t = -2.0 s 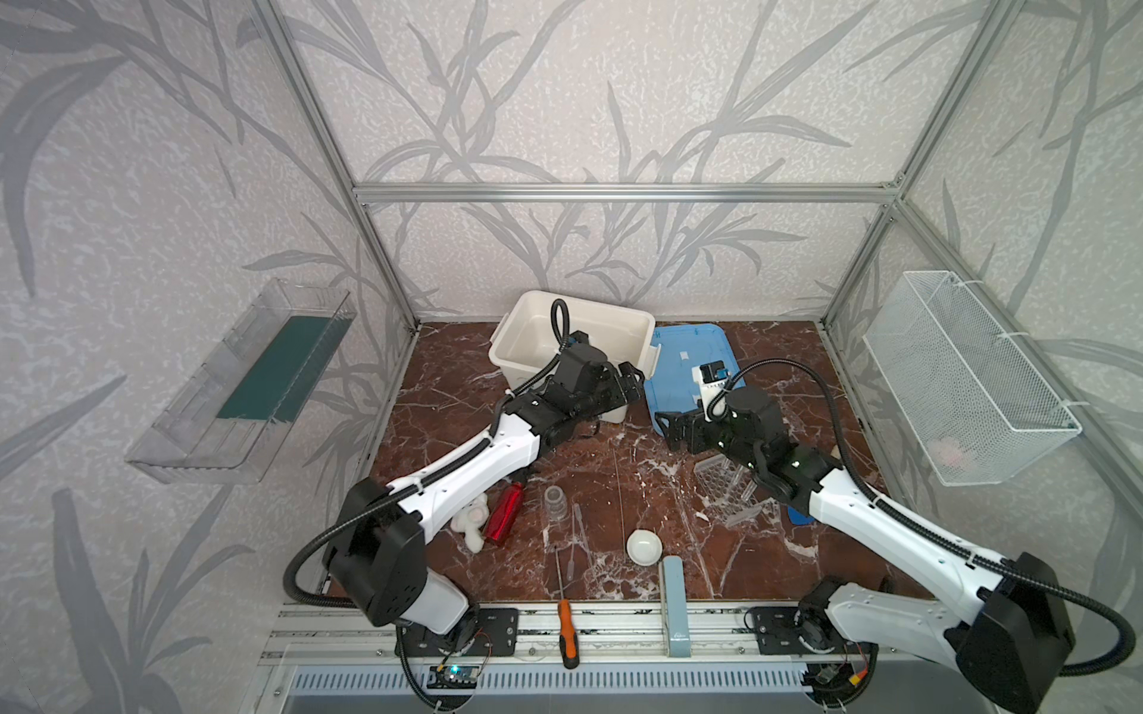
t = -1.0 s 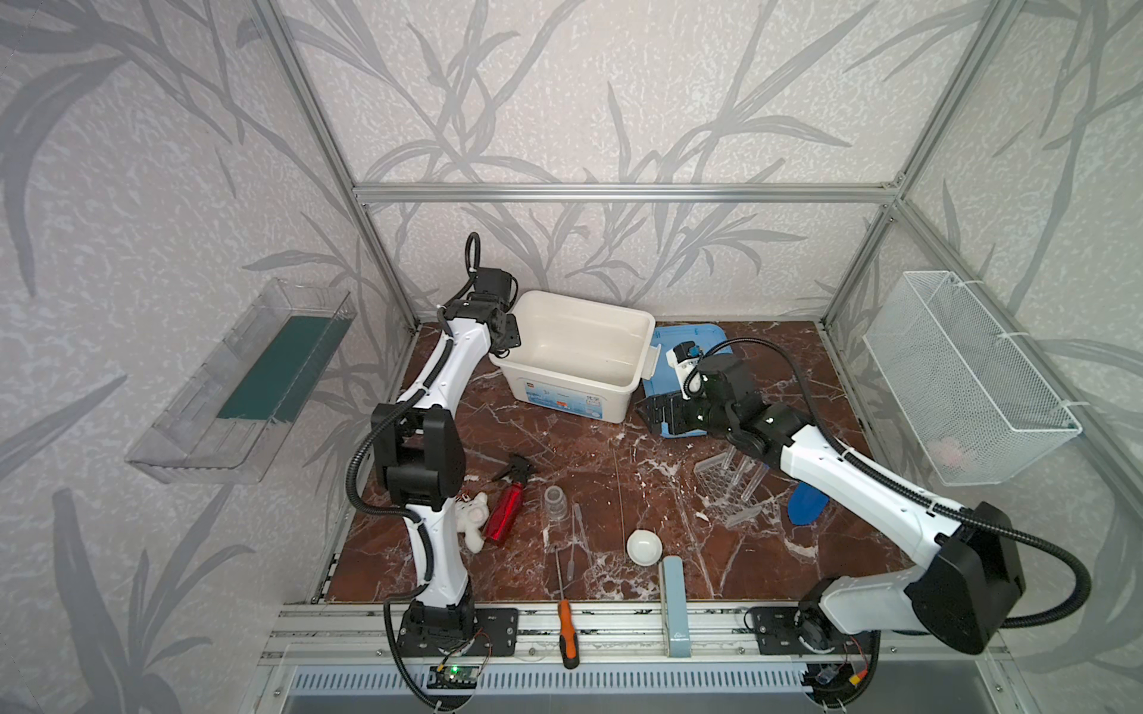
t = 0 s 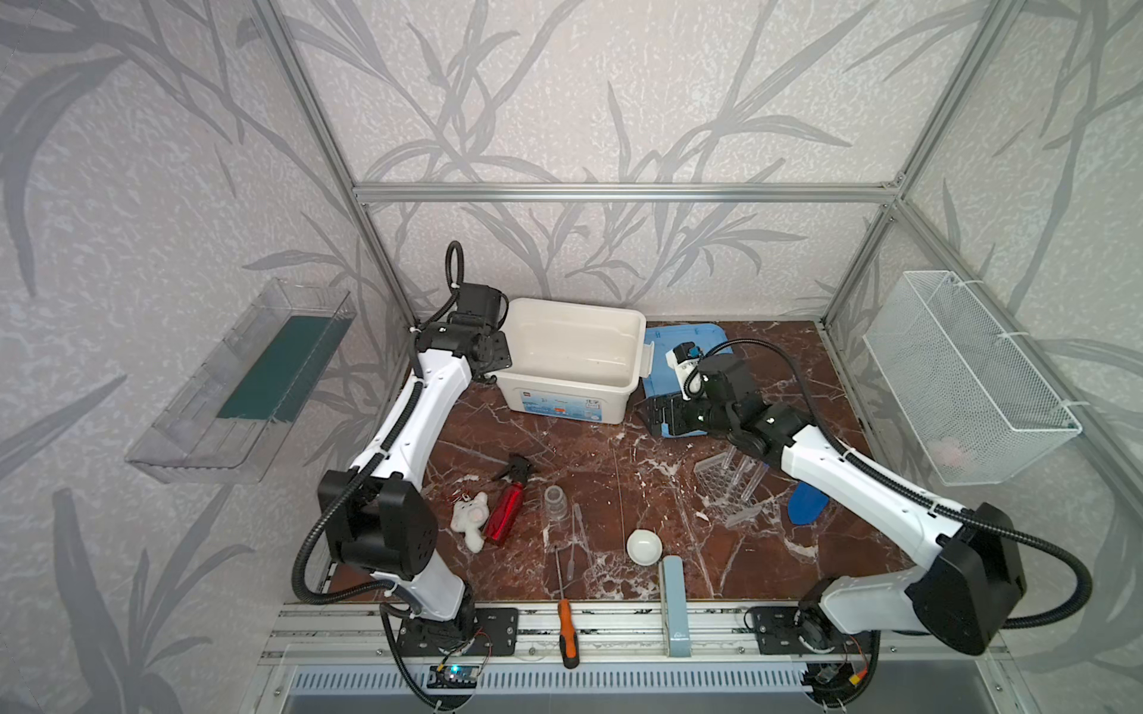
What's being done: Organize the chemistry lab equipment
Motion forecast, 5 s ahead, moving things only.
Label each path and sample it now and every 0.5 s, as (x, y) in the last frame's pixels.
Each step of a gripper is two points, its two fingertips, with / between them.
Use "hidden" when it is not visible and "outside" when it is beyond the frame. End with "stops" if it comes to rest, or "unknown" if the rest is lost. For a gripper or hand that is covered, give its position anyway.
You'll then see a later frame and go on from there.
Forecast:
robot's left gripper: (467, 362)/(498, 355) (529, 424)/(571, 428) (535, 494)/(576, 497) (539, 503)/(568, 503) (544, 501)/(564, 500) (539, 386)/(560, 383) (525, 348)/(543, 343) (516, 370)/(535, 366) (528, 366)/(546, 362) (549, 350)/(566, 348) (558, 358)/(576, 357)
robot's right gripper: (636, 408)/(675, 399) (650, 438)/(683, 415) (632, 479)/(660, 451) (627, 487)/(655, 458) (626, 487)/(656, 459) (617, 440)/(652, 416) (594, 411)/(631, 392) (583, 407)/(620, 390) (581, 405)/(618, 389) (580, 373)/(618, 361) (579, 377)/(616, 367)

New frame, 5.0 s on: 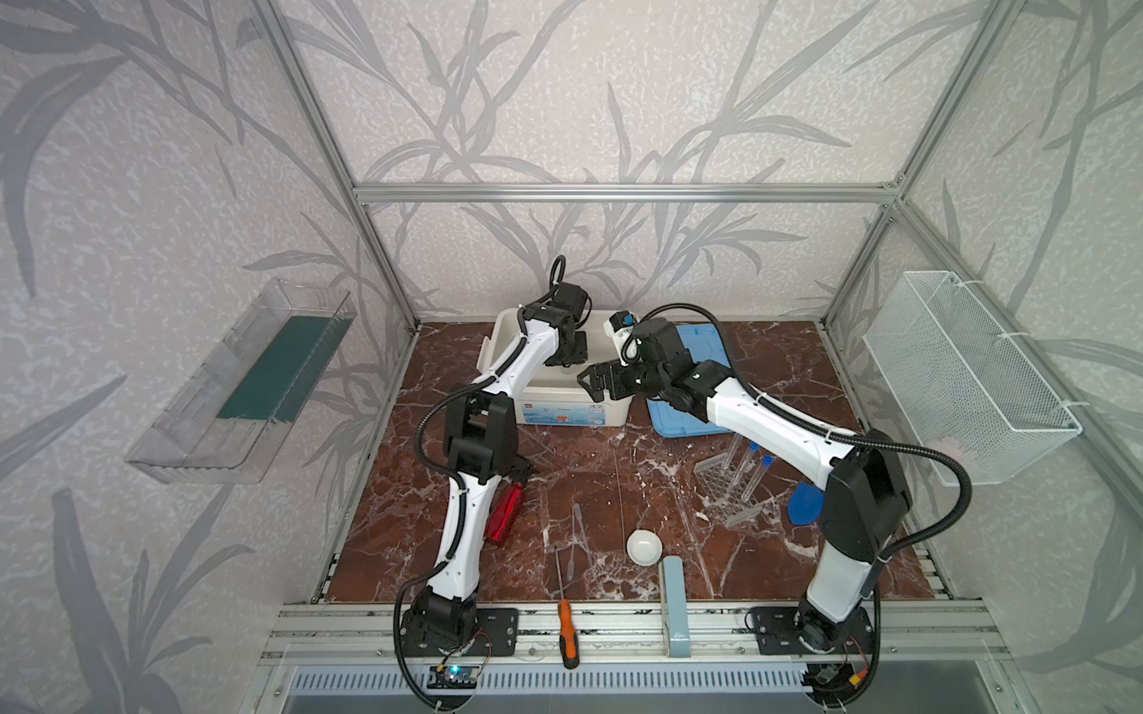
robot's left gripper: (558, 358)/(576, 357) (559, 371)/(576, 370) (556, 377)/(575, 375) (545, 368)/(583, 366) (542, 328)/(586, 326) (577, 401)/(612, 409) (614, 506)/(642, 514) (617, 530)/(655, 538) (622, 538)/(660, 547) (624, 536)/(663, 546) (623, 541)/(654, 551)
robot's right gripper: (579, 377)/(616, 367) (582, 386)/(619, 376) (590, 384)/(626, 375) (596, 377)/(632, 369) (612, 379)/(648, 363) (654, 441)/(689, 418) (682, 474)/(721, 457) (687, 474)/(728, 458) stops

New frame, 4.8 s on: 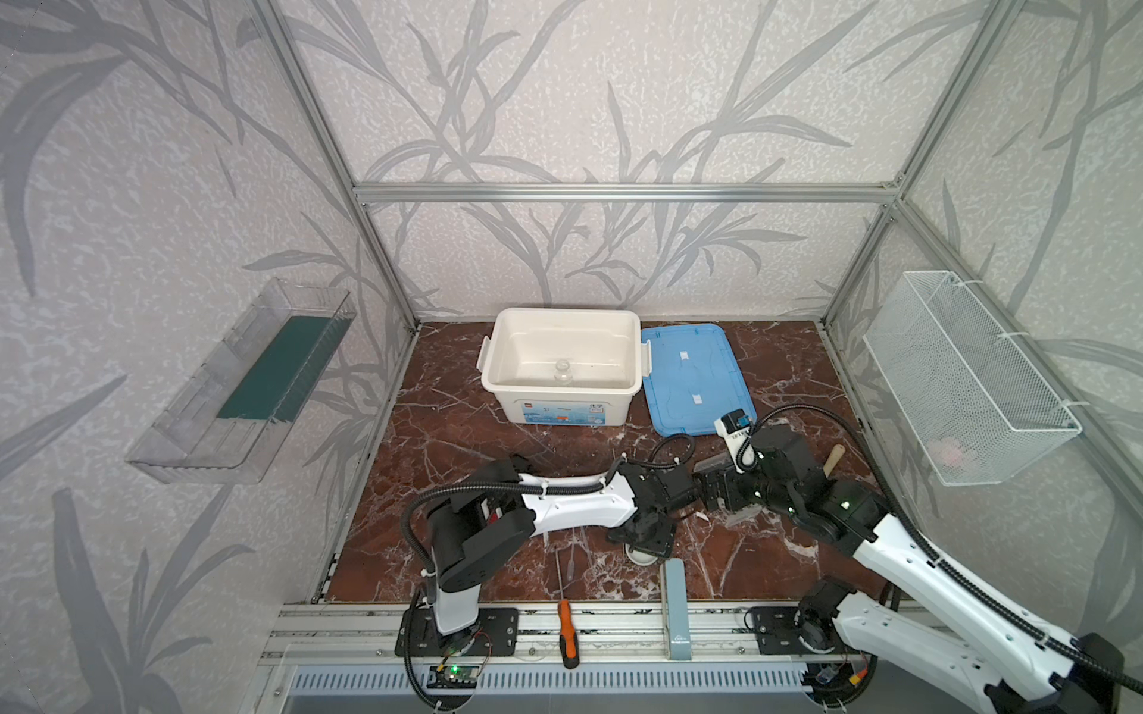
robot's left gripper: (626, 540)/(661, 550) (616, 537)/(651, 549) (619, 541)/(653, 555) (620, 541)/(651, 554) (620, 526)/(650, 538) (607, 428)/(639, 435) (549, 348)/(579, 348) (521, 357)/(549, 356) (515, 391)/(542, 390) stops
robot's right gripper: (690, 477)/(732, 461) (690, 478)/(731, 462) (690, 477)/(732, 461) (691, 476)/(732, 461) (689, 477)/(730, 461) (672, 446)/(709, 426) (630, 400)/(666, 384) (578, 378)/(613, 363) (578, 385)/(614, 369) (569, 393)/(604, 378) (556, 381)/(592, 366)

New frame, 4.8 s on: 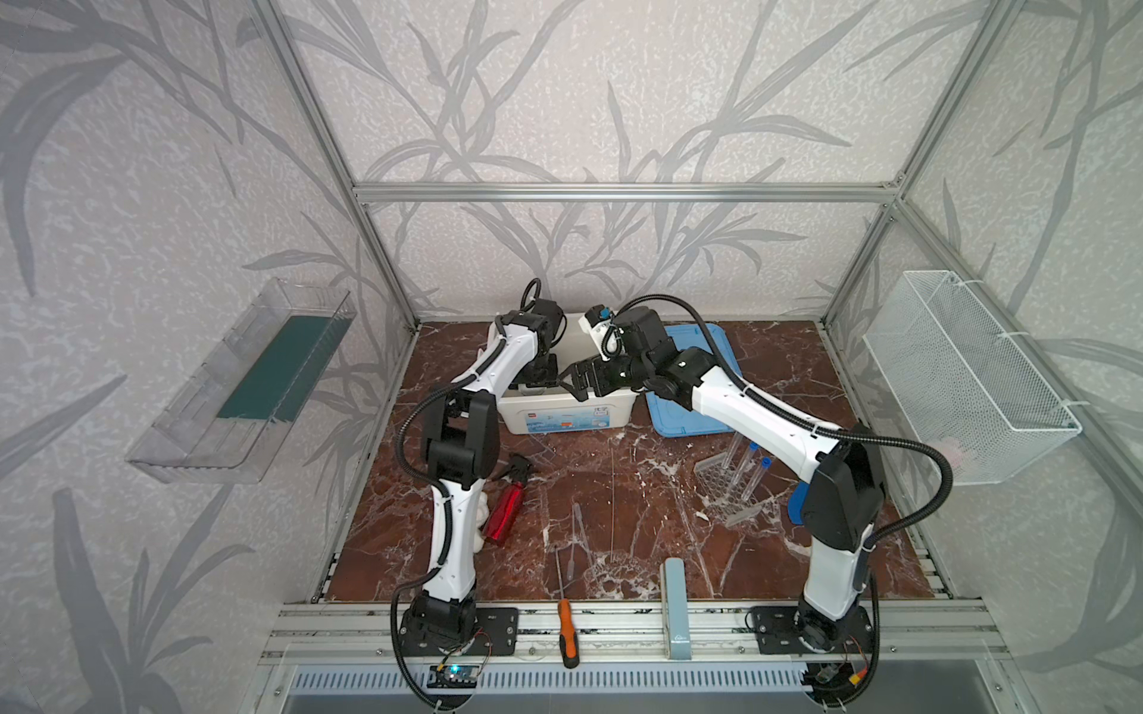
robot's left gripper: (519, 387)/(545, 386) (519, 399)/(545, 397) (520, 408)/(545, 406) (516, 408)/(549, 404) (508, 366)/(552, 358) (555, 385)/(604, 388) (593, 484)/(627, 488) (607, 514)/(624, 515) (609, 518)/(617, 518) stops
robot's right gripper: (557, 380)/(593, 365) (556, 382)/(592, 367) (557, 384)/(592, 369) (558, 387)/(593, 372) (575, 375)/(612, 358) (637, 438)/(673, 412) (658, 487)/(692, 460) (660, 487)/(695, 461) (661, 486)/(696, 460) (664, 486)/(699, 460) (667, 481)/(703, 455)

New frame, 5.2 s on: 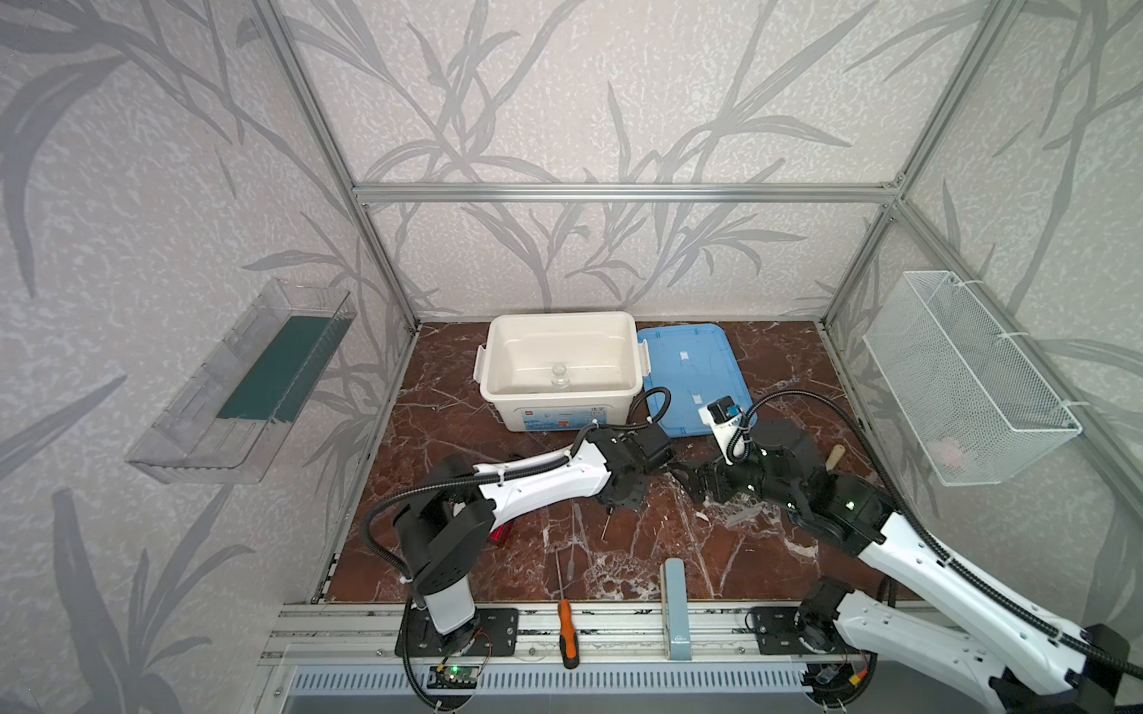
robot's left gripper: (617, 493)/(617, 493) (588, 429)/(588, 430) (558, 358)/(558, 358) (554, 363)/(554, 363) (558, 377)/(558, 378) (559, 391)/(559, 392) (560, 401)/(560, 402) (563, 401)/(563, 402) (562, 398)/(562, 405) (558, 362)/(561, 395) (542, 301)/(572, 341)
robot's right gripper: (670, 466)/(708, 441) (664, 440)/(703, 417) (647, 389)/(683, 370) (635, 359)/(666, 340) (609, 373)/(638, 344) (601, 376)/(628, 350) (598, 370)/(626, 345) (597, 370)/(626, 346) (599, 369)/(629, 344) (602, 366)/(632, 341) (625, 370)/(660, 342)

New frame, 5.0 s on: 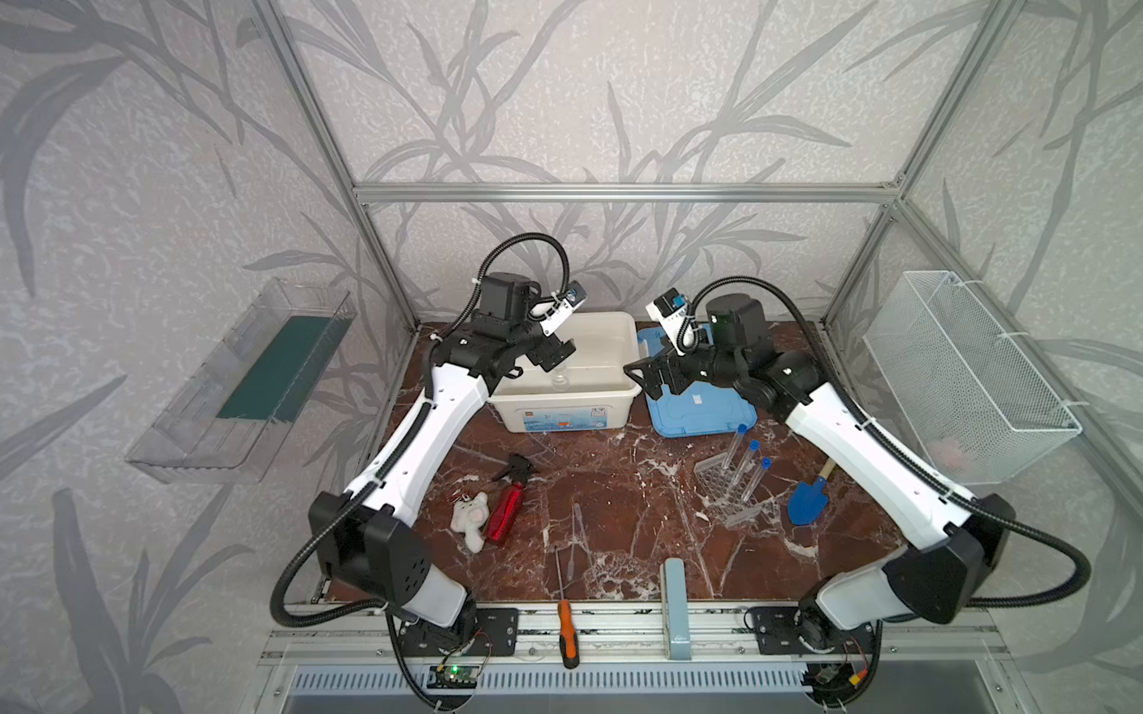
clear plastic pipette: (580, 530) (580, 530) (580, 530) hidden hidden hidden hidden (575, 496) hidden hidden hidden
robot's left gripper: (542, 301)/(572, 341) (551, 395)/(597, 402) (564, 508)/(588, 506) (568, 552)/(582, 552) (569, 560)/(580, 560) (569, 560)/(573, 560) (576, 526)/(578, 526) (584, 417)/(587, 417) (613, 350)/(615, 350) (612, 369)/(613, 369) (615, 380)/(617, 380)
robot's right gripper: (625, 370)/(660, 342) (631, 449)/(662, 416) (638, 482)/(669, 453) (620, 482)/(651, 458) (621, 486)/(653, 463) (621, 486)/(653, 464) (624, 480)/(657, 457) (631, 460)/(663, 434) (646, 373)/(679, 362) (629, 377)/(659, 363) (628, 376)/(658, 360)

